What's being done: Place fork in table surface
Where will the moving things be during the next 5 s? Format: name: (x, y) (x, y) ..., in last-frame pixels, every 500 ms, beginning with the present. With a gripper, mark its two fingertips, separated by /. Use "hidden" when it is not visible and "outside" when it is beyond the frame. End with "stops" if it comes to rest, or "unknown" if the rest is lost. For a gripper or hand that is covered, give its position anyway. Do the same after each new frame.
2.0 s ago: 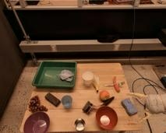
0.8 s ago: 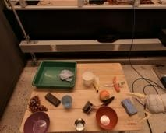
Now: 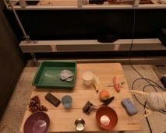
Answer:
robot's right gripper: (135, 115)/(128, 92) (135, 114)/(128, 92) (135, 112)/(129, 90) (131, 96)/(125, 77) (126, 86)/(121, 70) (125, 90)/(120, 75) (126, 91)/(122, 75) (125, 90)/(121, 74) (123, 89)/(119, 74) (123, 92)/(118, 76) (123, 91)/(119, 75)

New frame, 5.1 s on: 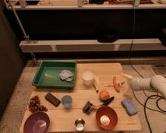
robot's right gripper: (123, 90)/(120, 74) (124, 87)/(120, 71) (124, 87)/(120, 72) (123, 89)/(119, 75) (124, 88)/(120, 74) (124, 85)/(119, 72) (124, 84)/(119, 71) (124, 84)/(119, 71) (123, 84)/(119, 71) (123, 83)/(119, 71) (121, 79)/(120, 75)

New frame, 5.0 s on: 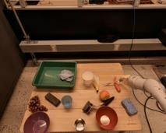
metal fork: (115, 82) (115, 78) (115, 77) (115, 73) (115, 64) (115, 56) (116, 55) (116, 60) (117, 63) (118, 67) (118, 69)
robot's right gripper: (121, 79)/(120, 75) (121, 78)/(121, 77) (121, 78)/(121, 77) (120, 74)/(120, 73) (120, 63)/(120, 62) (124, 54)/(123, 53) (123, 54)/(123, 53) (122, 60)/(121, 59) (124, 62)/(123, 62) (124, 67)/(124, 67) (124, 71)/(123, 69)

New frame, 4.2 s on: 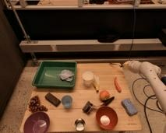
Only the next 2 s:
metal fork: (118, 65) (118, 68) (118, 70) (117, 73) (117, 75)
robot's right gripper: (124, 64)/(123, 64) (125, 69)/(124, 68) (125, 73)/(122, 69) (126, 79)/(119, 68) (125, 79)/(118, 68)

